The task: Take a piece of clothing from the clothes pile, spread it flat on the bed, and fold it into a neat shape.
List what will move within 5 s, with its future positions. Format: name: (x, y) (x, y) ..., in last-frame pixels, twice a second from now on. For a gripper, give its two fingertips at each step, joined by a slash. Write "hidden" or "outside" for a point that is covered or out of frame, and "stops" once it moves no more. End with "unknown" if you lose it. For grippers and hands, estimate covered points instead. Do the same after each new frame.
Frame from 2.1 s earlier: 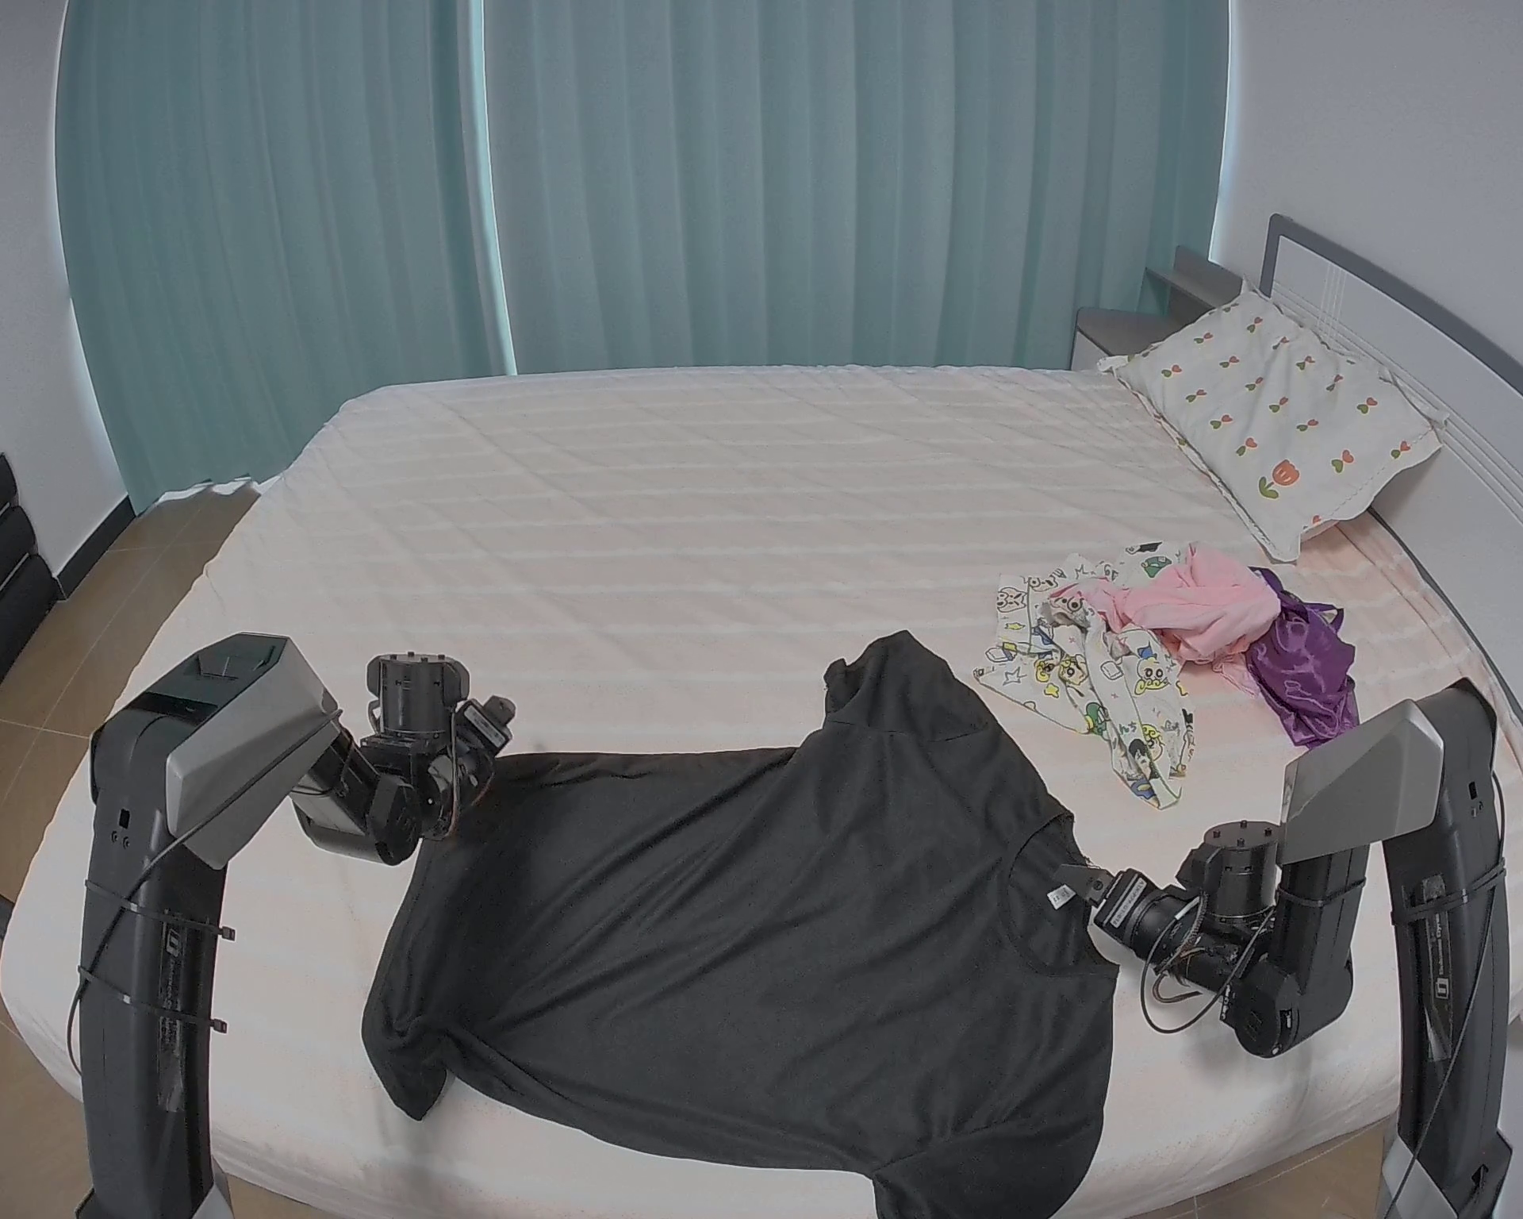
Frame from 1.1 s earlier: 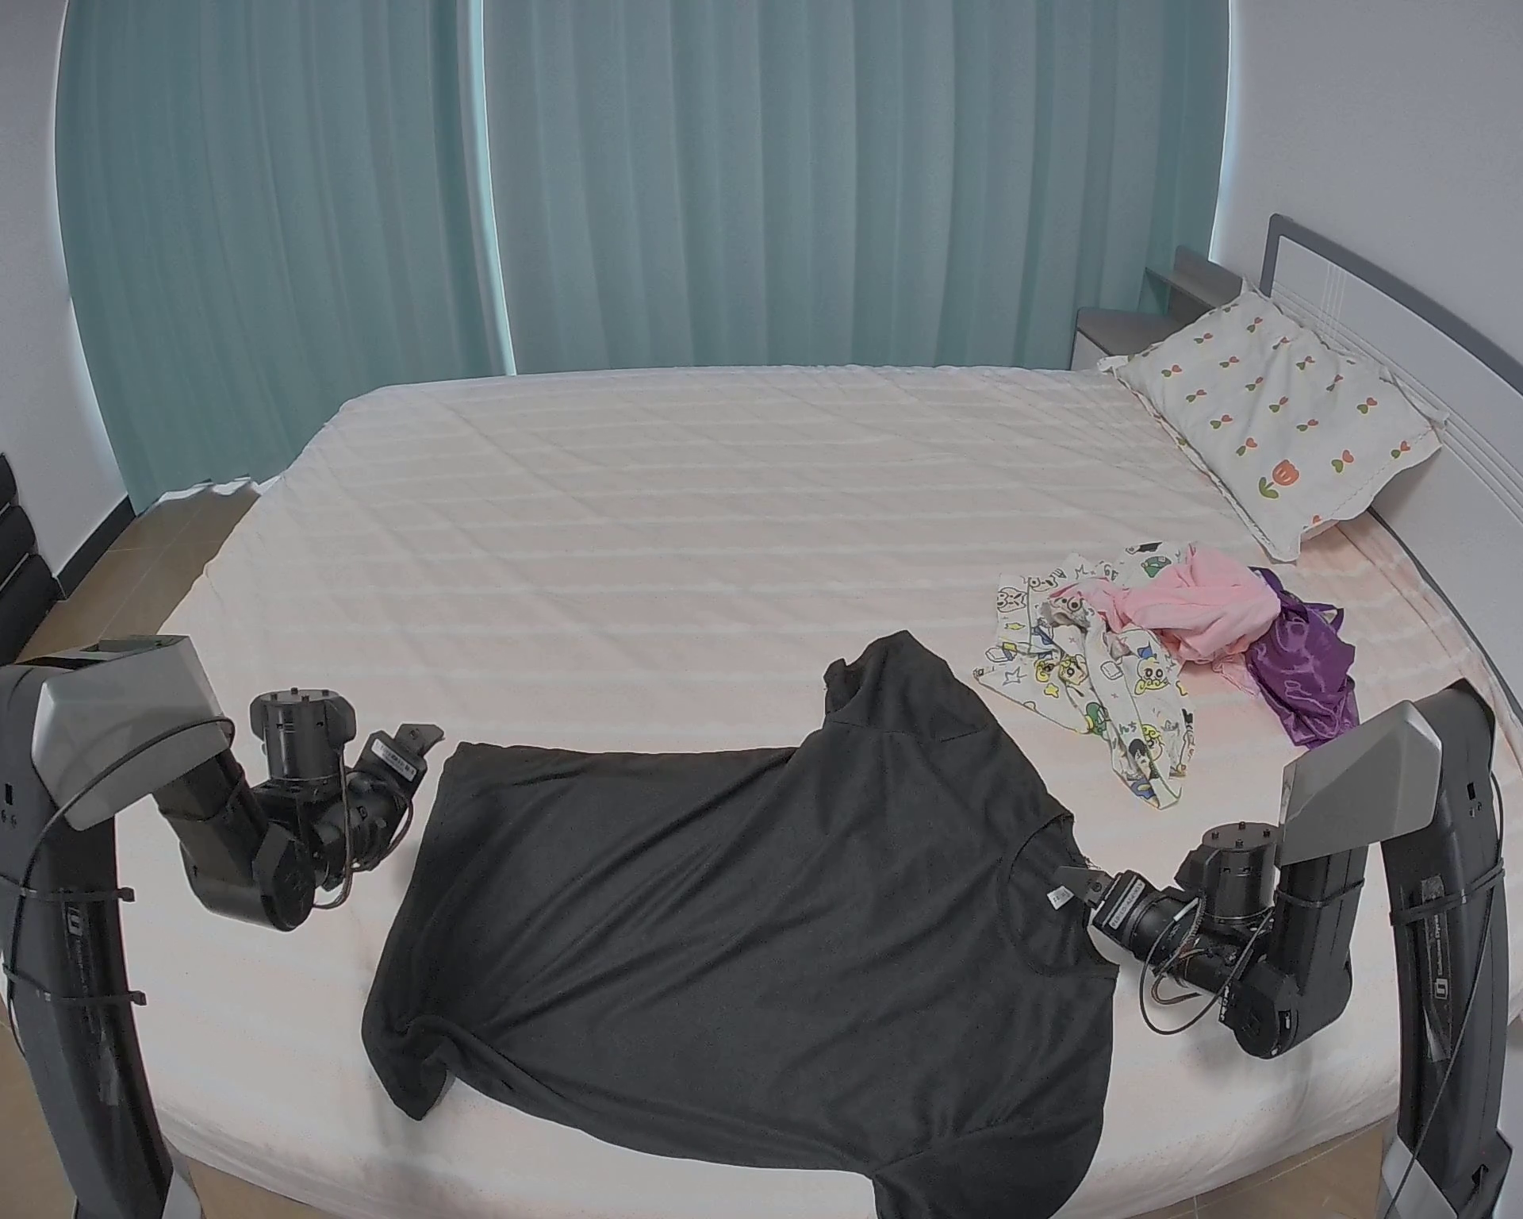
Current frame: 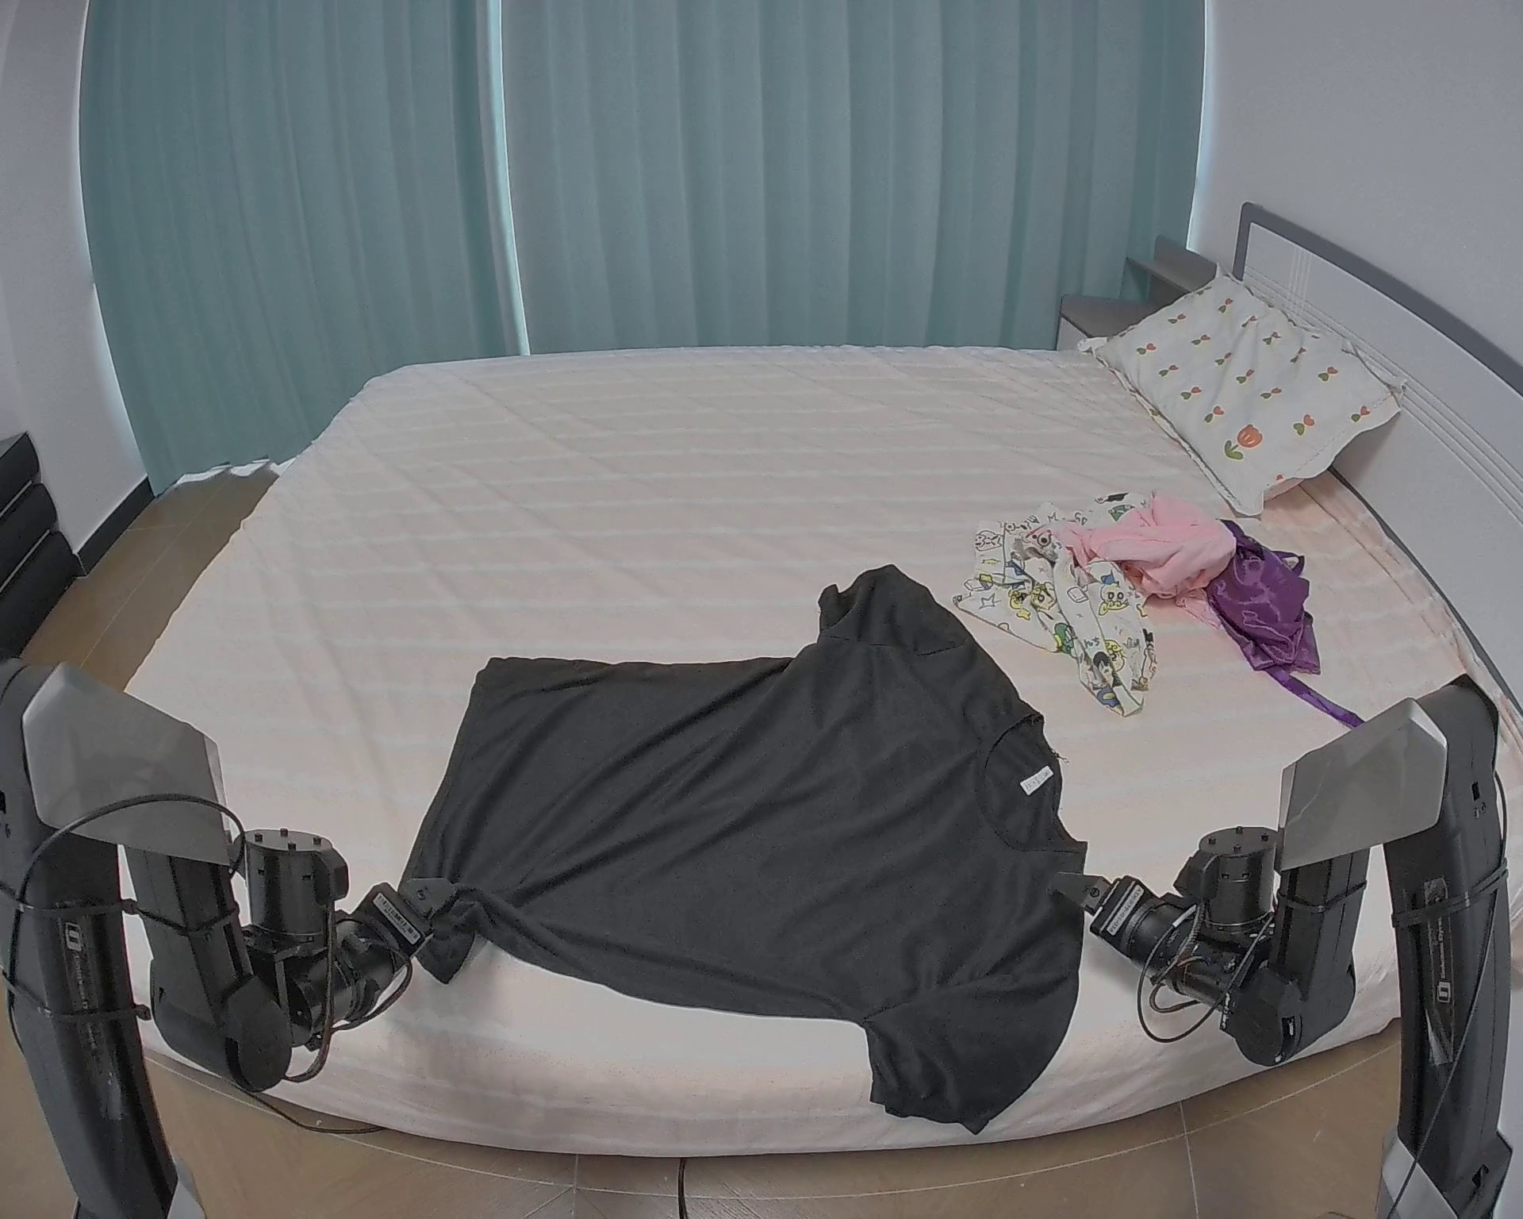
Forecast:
robot's left gripper: (387, 959)/(447, 889) (405, 984)/(479, 932) (433, 980)/(438, 978) (398, 1012)/(403, 1011) (388, 996)/(393, 995) (387, 1015)/(392, 1014) (390, 1025)/(395, 1024) (391, 1027)/(396, 1026) (392, 1025)/(397, 1024) (392, 1028)/(397, 1027) (389, 1060)/(394, 1059)
robot's right gripper: (1059, 878)/(1116, 927) (1053, 880)/(1111, 928) (1050, 882)/(1108, 930) (1051, 893)/(1112, 939) (1048, 910)/(1066, 920) (1082, 829)/(1085, 832) (1067, 839)/(1127, 881) (1003, 973)/(1074, 999) (958, 1023)/(1038, 1037) (1039, 1055)/(1044, 1055) (1085, 1096)/(1090, 1096)

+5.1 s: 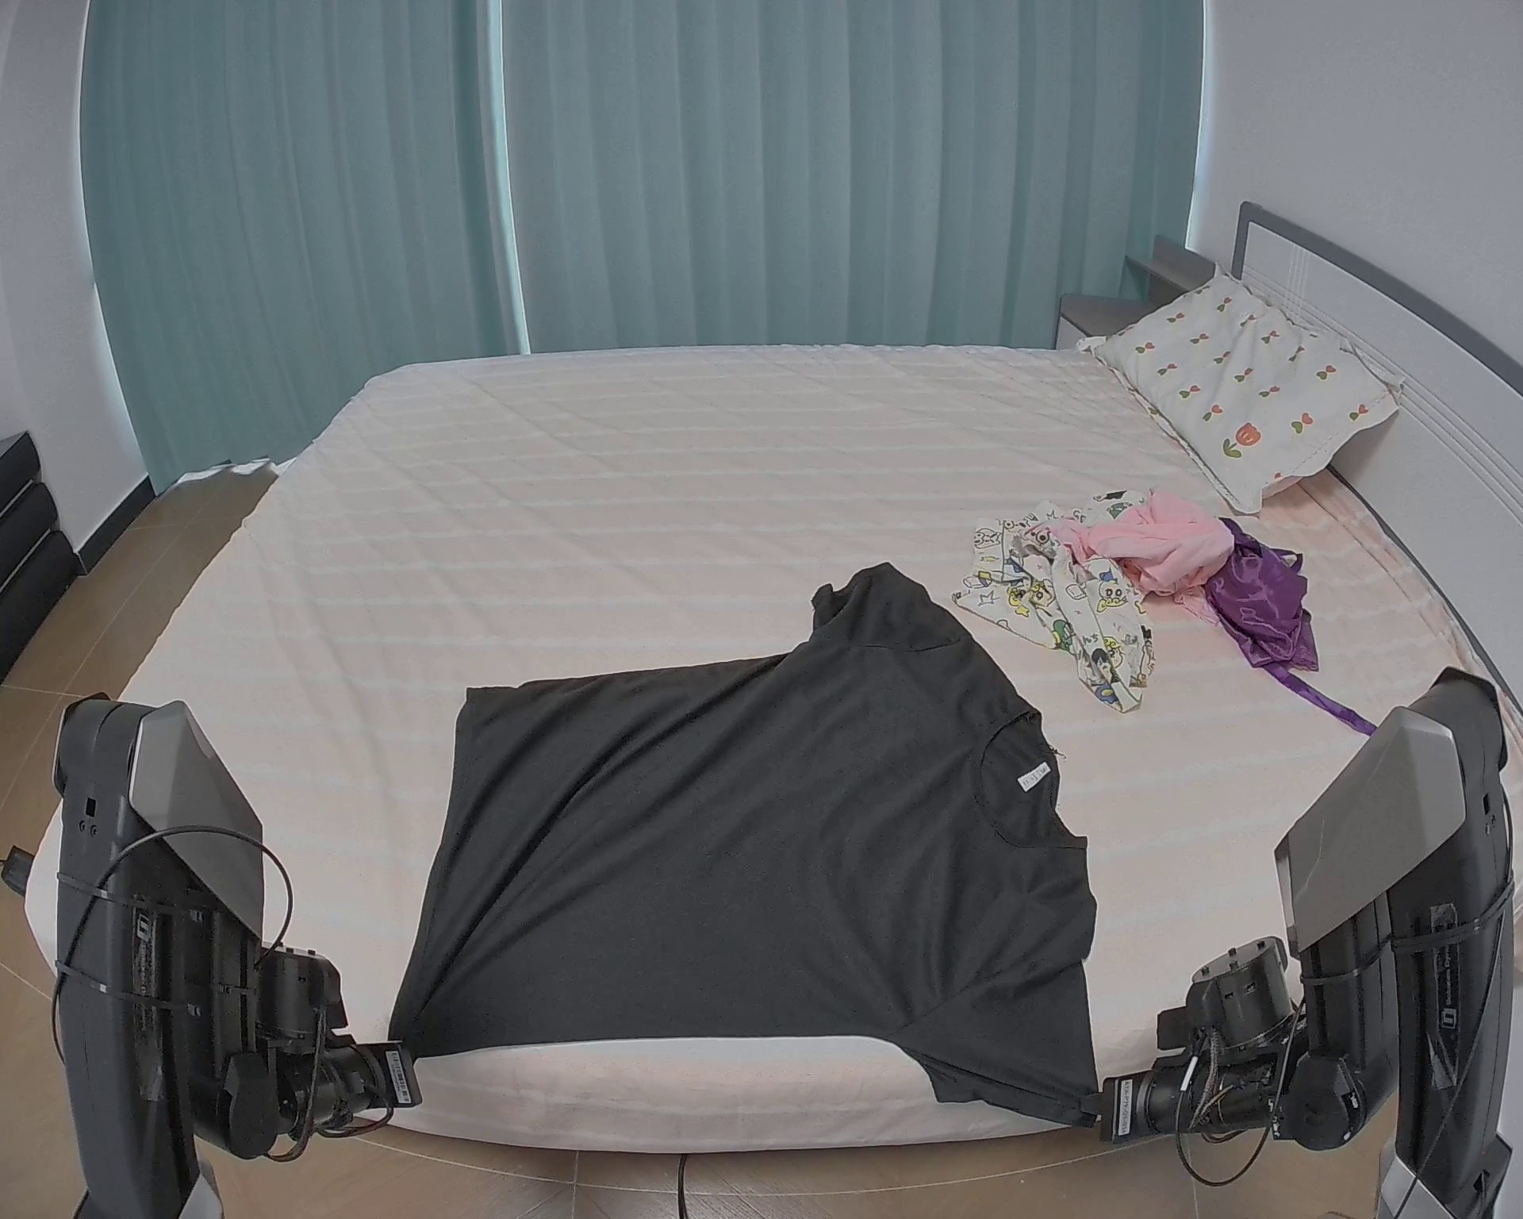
black T-shirt: (776, 857) (776, 857) (776, 881) (776, 905) (776, 940) (776, 940) (773, 939) (764, 928) (759, 923) stops
robot's left gripper: (389, 1064)/(394, 1064) (350, 1062)/(441, 1057) (345, 958)/(416, 916) (343, 928)/(410, 882) (347, 855)/(413, 807) (404, 779)/(470, 731) (453, 768)/(477, 751) (438, 702)/(442, 699) (432, 718)/(437, 714) (397, 730)/(458, 676) (389, 819)/(451, 759)
robot's right gripper: (1088, 1101)/(1092, 1100) (1048, 1083)/(1131, 1070) (1055, 1009)/(1133, 1013) (1054, 1000)/(1132, 1005) (1050, 1005)/(1129, 1009) (1048, 1013)/(1126, 1016) (1046, 1019)/(1125, 1022) stops

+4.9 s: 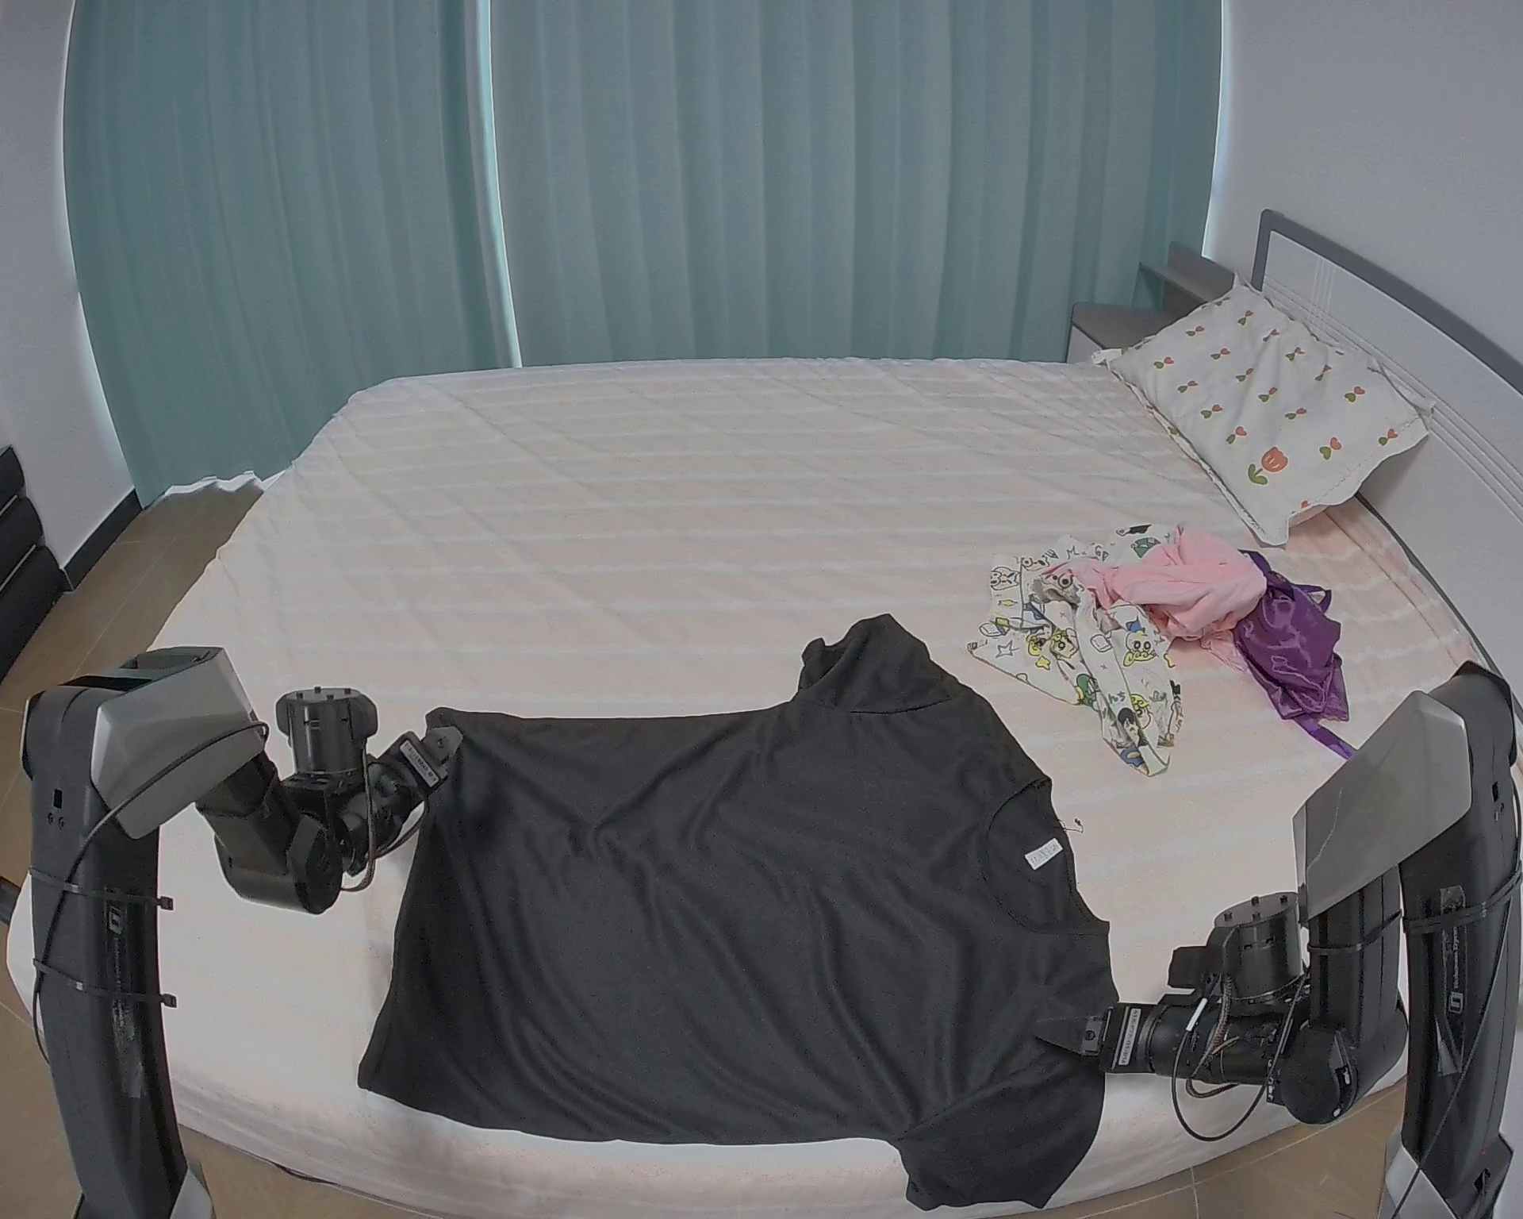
black T-shirt: (759, 924) (761, 886) (763, 849) (763, 826) (761, 826) (759, 826) (758, 821) stops
robot's left gripper: (392, 793)/(454, 735) (370, 925)/(429, 861) (361, 1003)/(426, 945) (379, 967)/(433, 924) (397, 986)/(402, 983) stops
robot's right gripper: (1042, 1027)/(1121, 1031) (1041, 1023)/(1119, 1030) (1039, 1013)/(1115, 1024) (1035, 1007)/(1112, 1018) (1036, 992)/(1112, 1005) (1031, 946)/(1097, 964) (1059, 883)/(1063, 884) (1035, 836)/(1062, 845) (1049, 884)/(1114, 912) (1007, 976)/(1079, 997) (1002, 980)/(1048, 991)

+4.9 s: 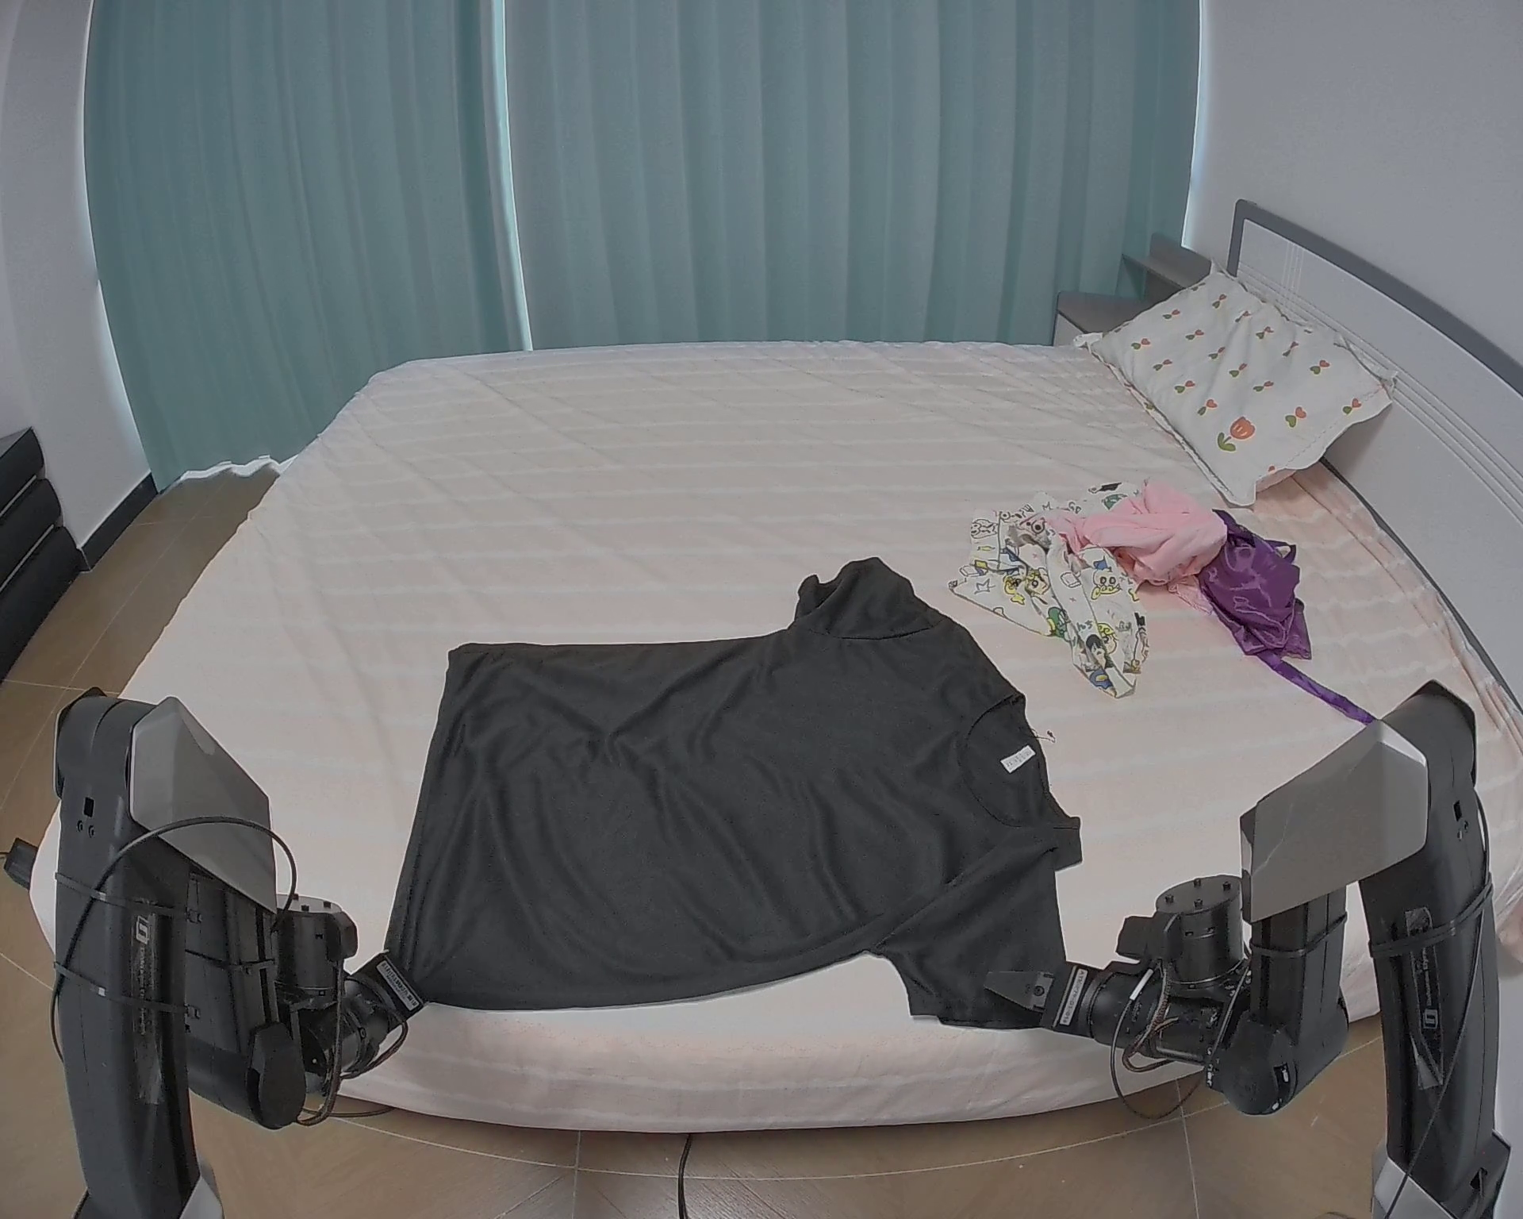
black T-shirt: (752, 812) (752, 814) (759, 821) (759, 827) (759, 834) (755, 851) (751, 866) (750, 852) (751, 831) (754, 814) (754, 816)
robot's left gripper: (394, 989)/(398, 986) (394, 986)/(398, 983) (379, 963)/(383, 959) (368, 983)/(373, 980) (364, 1010)/(369, 1008) (362, 1048)/(368, 1047) (368, 1096)/(374, 1095) (367, 1011)/(373, 1009) (361, 940)/(366, 938) (358, 895)/(363, 892) (359, 889)/(363, 886)
robot's right gripper: (992, 975)/(1061, 993) (1045, 999)/(1050, 1000) (1088, 1028)/(1092, 1028) (1100, 1038)/(1104, 1038) (1120, 1040)/(1124, 1040) (1137, 1042)/(1141, 1042) (1146, 1056)/(1150, 1056) (1142, 992)/(1146, 991) (1125, 867)/(1129, 866) (1109, 799)/(1114, 799) (1103, 782)/(1107, 782)

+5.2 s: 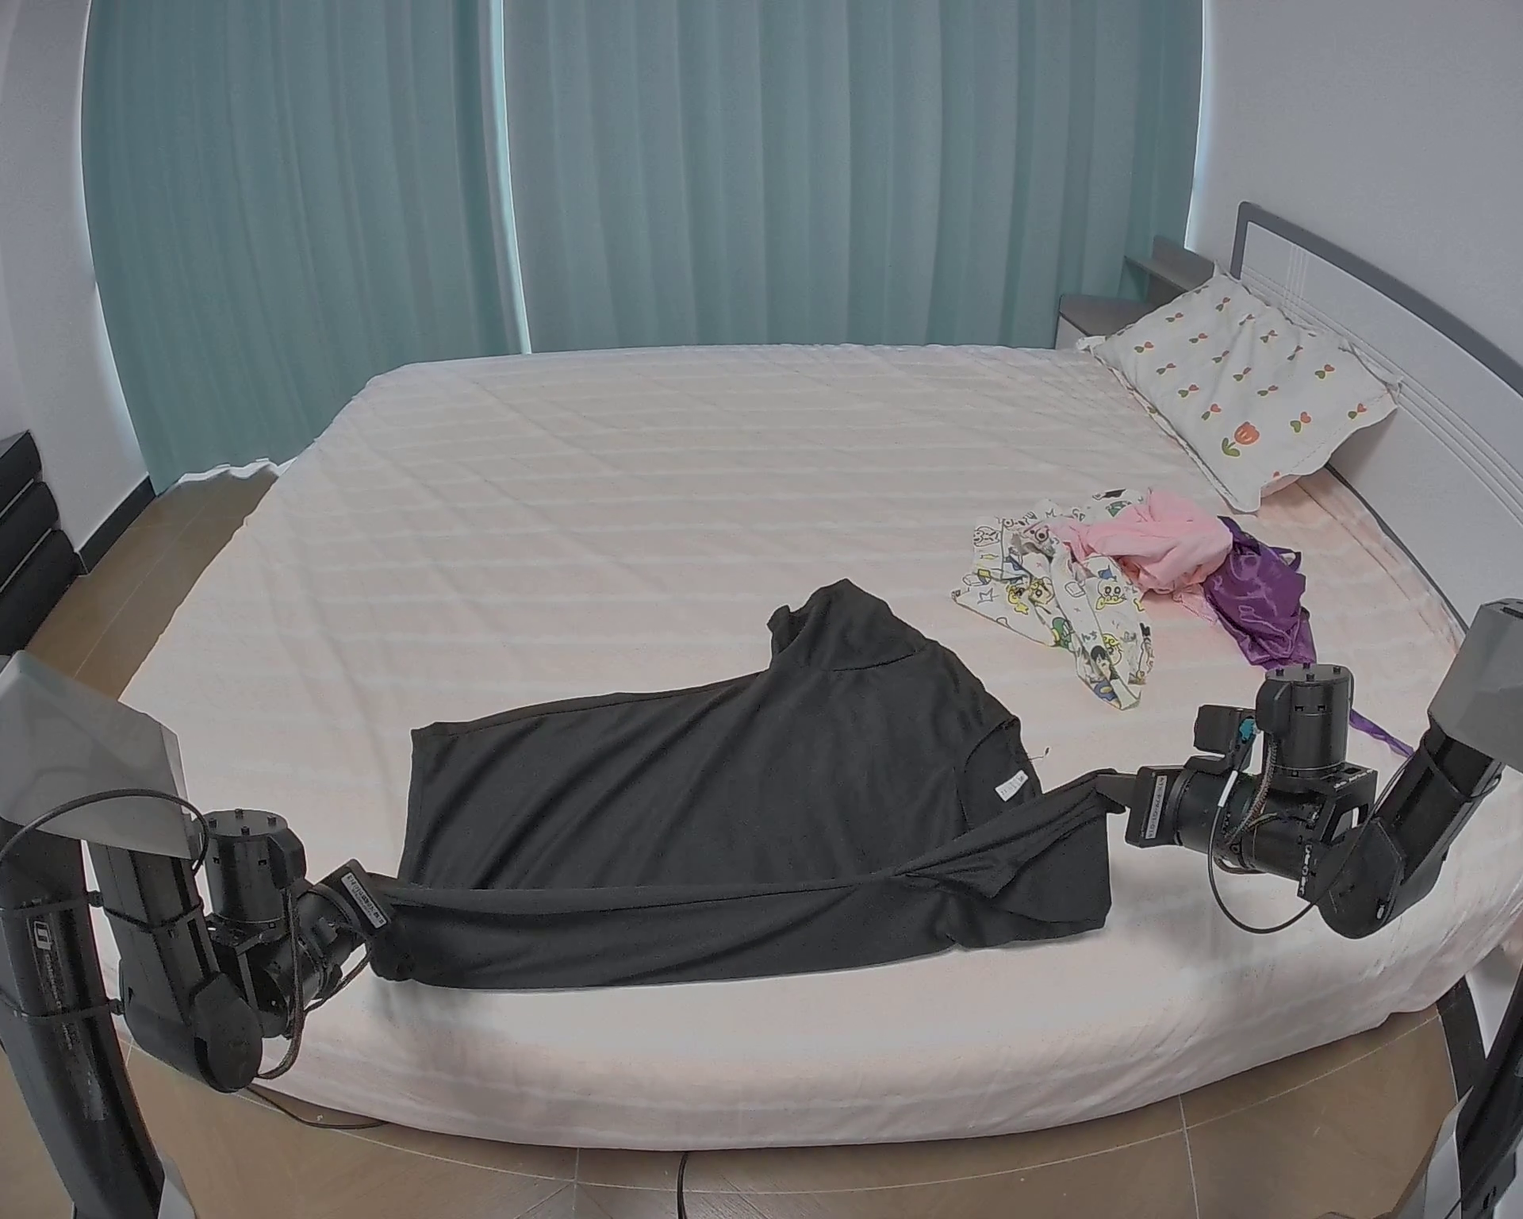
black T-shirt: (754, 819) (754, 867) stops
robot's left gripper: (358, 887)/(363, 884) (366, 903)/(370, 900) (375, 907)/(380, 904) (383, 901)/(388, 898) (384, 900)/(389, 896) (347, 917)/(413, 861) (333, 917)/(395, 857) (332, 922)/(394, 861) (326, 901)/(387, 837) (359, 896)/(414, 824) (356, 905)/(409, 832)
robot's right gripper: (1102, 779)/(1107, 779) (1091, 802)/(1095, 802) (1068, 805)/(1072, 805) (1053, 787)/(1057, 788) (1046, 779)/(1050, 780) (1053, 806)/(1057, 808) (1071, 874)/(1075, 875) (1075, 905)/(1083, 907) (1032, 882)/(1110, 902) (1003, 869)/(1072, 893) (1031, 853)/(1035, 855)

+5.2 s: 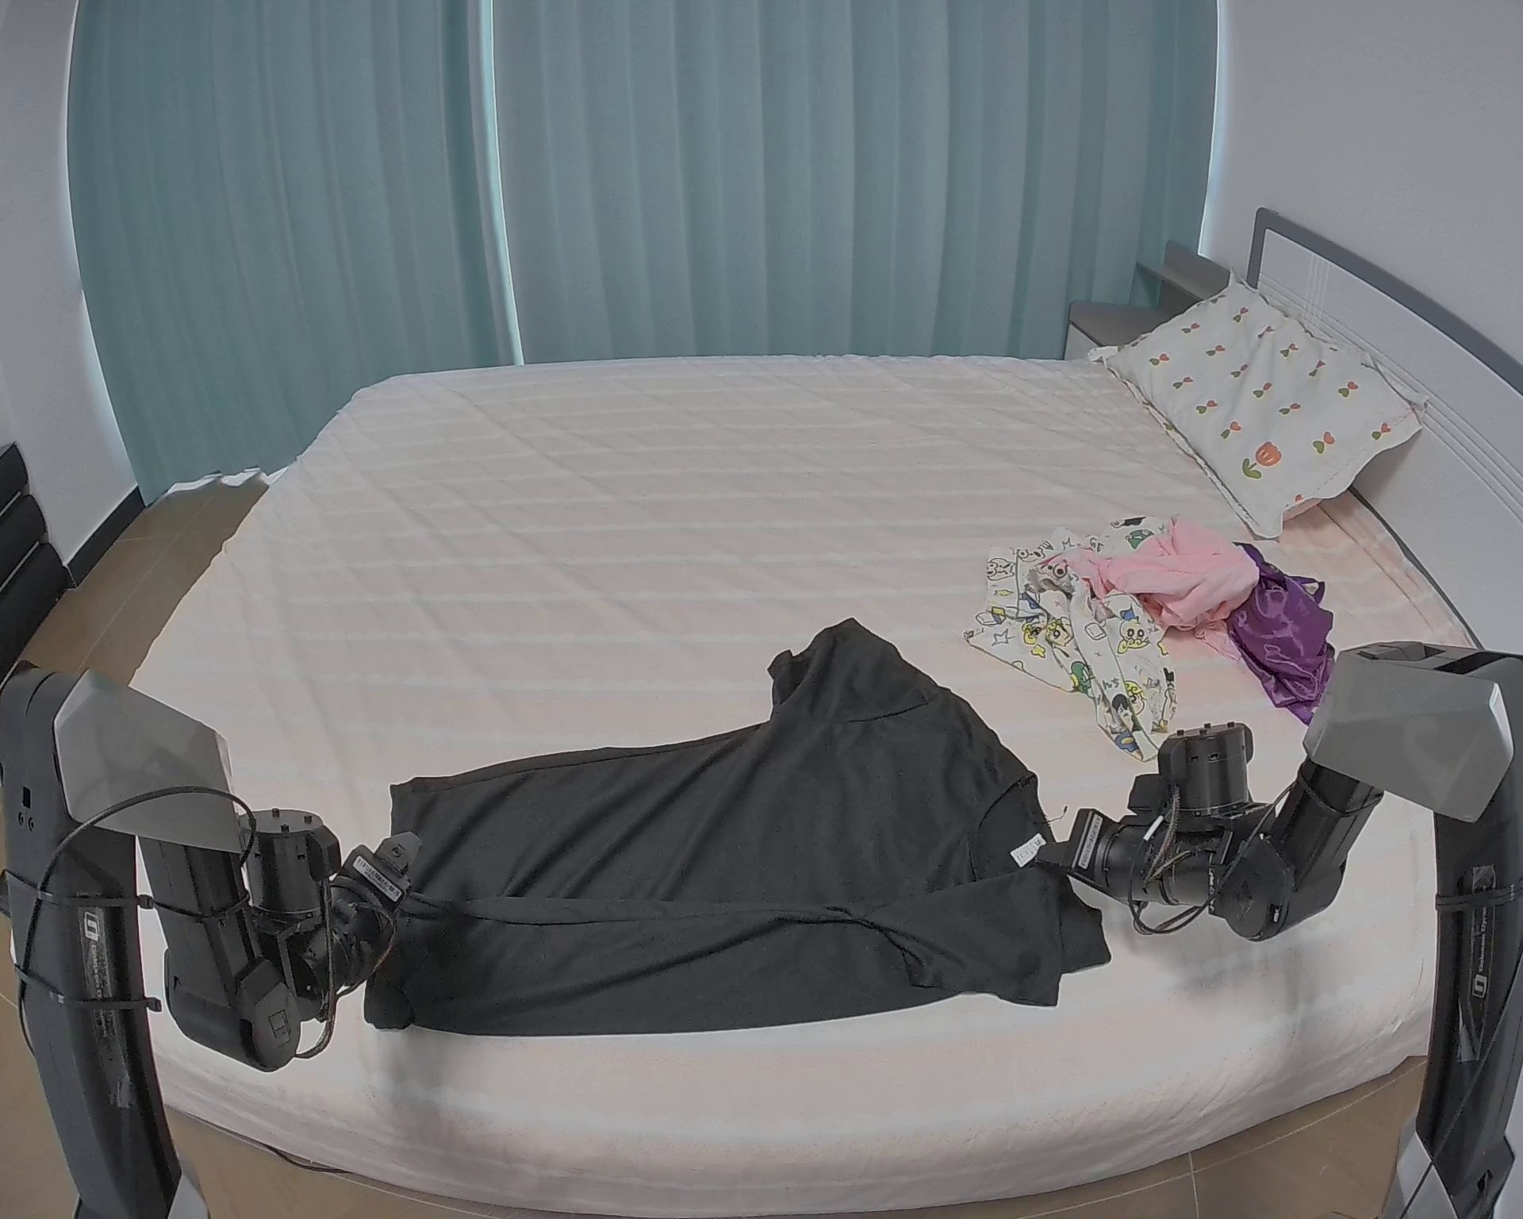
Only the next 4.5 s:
robot's left gripper: (361, 917)/(412, 842) (384, 938)/(430, 861) stops
robot's right gripper: (1041, 851)/(1045, 853) (1006, 840)/(1071, 876) (1014, 829)/(1077, 865) (993, 849)/(1058, 880) (988, 863)/(1049, 890) (1027, 854)/(1031, 856) (1031, 829)/(1034, 831) (1014, 787)/(1066, 838) (985, 800)/(1049, 859) (965, 859)/(1029, 928)

